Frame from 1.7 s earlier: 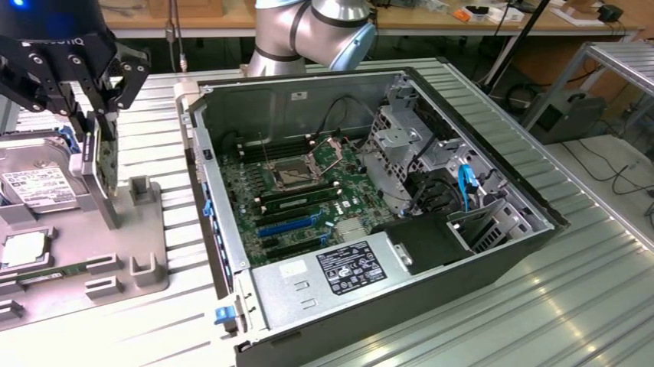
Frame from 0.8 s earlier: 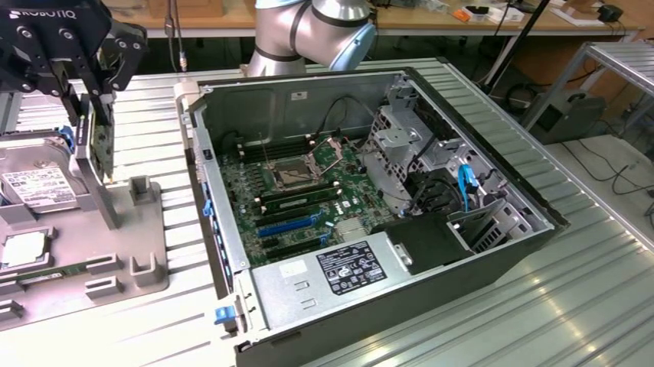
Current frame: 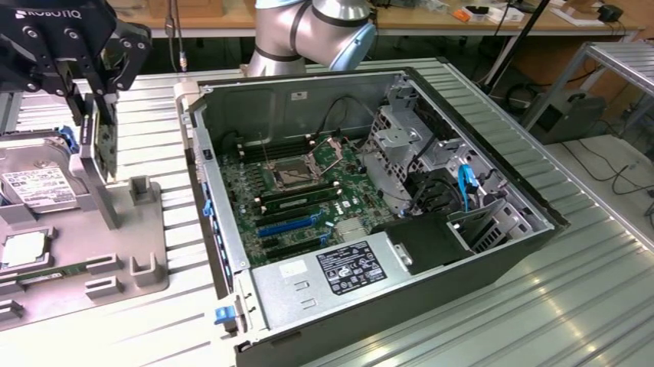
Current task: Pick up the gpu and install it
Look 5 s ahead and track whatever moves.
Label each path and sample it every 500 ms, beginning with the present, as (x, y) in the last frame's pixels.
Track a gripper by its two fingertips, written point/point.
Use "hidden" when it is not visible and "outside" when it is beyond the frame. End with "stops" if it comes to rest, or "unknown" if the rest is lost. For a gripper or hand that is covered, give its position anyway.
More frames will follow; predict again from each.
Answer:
graphics card: (98, 131) (104, 130) (110, 129) (116, 128) (122, 127) (131, 125) (139, 124) (146, 123) (152, 122) (157, 122) (162, 121)
gripper: (106, 117)/(86, 117) (107, 116)/(88, 117) (114, 116)/(95, 117) (123, 115)/(105, 116) (130, 114)/(112, 115) (138, 113)/(120, 114) (147, 112)/(129, 113) (153, 112)/(135, 112) (159, 111)/(141, 112) (165, 110)/(148, 111) (171, 110)/(154, 110)

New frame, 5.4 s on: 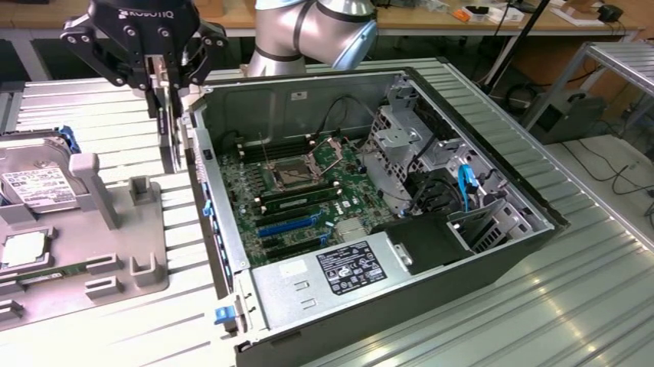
graphics card: (167, 120) (174, 119) (181, 118) (188, 117) (195, 116) (200, 116) (205, 115) (210, 114) (216, 113) (224, 112) (230, 111)
gripper: (175, 109)/(158, 110) (181, 109)/(165, 109) (189, 108)/(173, 108) (195, 107)/(178, 108) (201, 107)/(185, 107) (206, 106)/(190, 107) (211, 106)/(195, 106) (216, 105)/(200, 106) (221, 105)/(205, 105) (227, 104)/(212, 104) (234, 103)/(219, 104)

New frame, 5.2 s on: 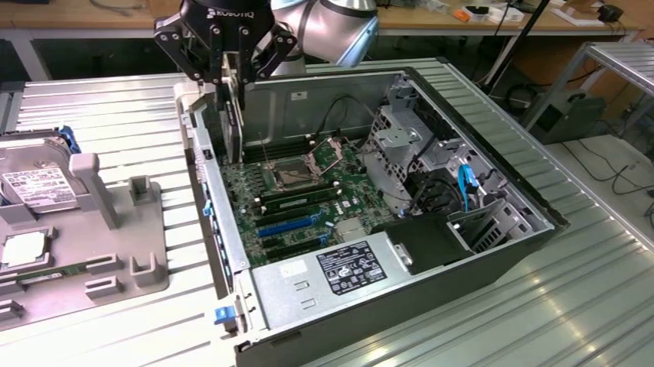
graphics card: (233, 111) (239, 110) (244, 109) (250, 108) (254, 108) (266, 107) (280, 105) (291, 104) (300, 103) (310, 102) (318, 101)
gripper: (237, 103)/(222, 103) (242, 102)/(227, 103) (249, 102)/(234, 102) (254, 101)/(239, 102) (258, 101)/(244, 101) (267, 100)/(253, 100) (281, 98)/(268, 99) (295, 97)/(281, 97) (303, 96)/(290, 96) (310, 95)/(298, 96) (318, 94)/(306, 95)

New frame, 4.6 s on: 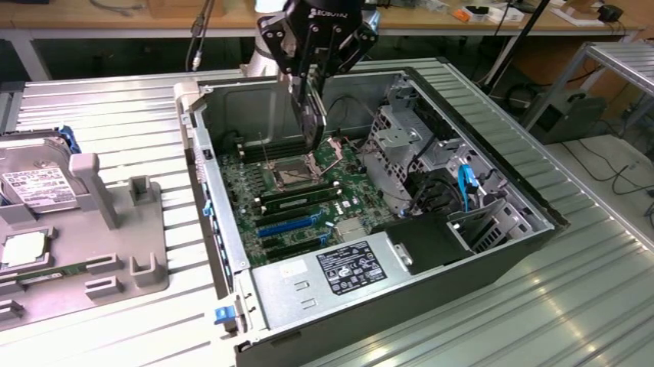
graphics card: (312, 102) (319, 101) (326, 100) stops
gripper: (312, 95)/(300, 95) (320, 94)/(308, 95) (330, 93)/(318, 94) stops

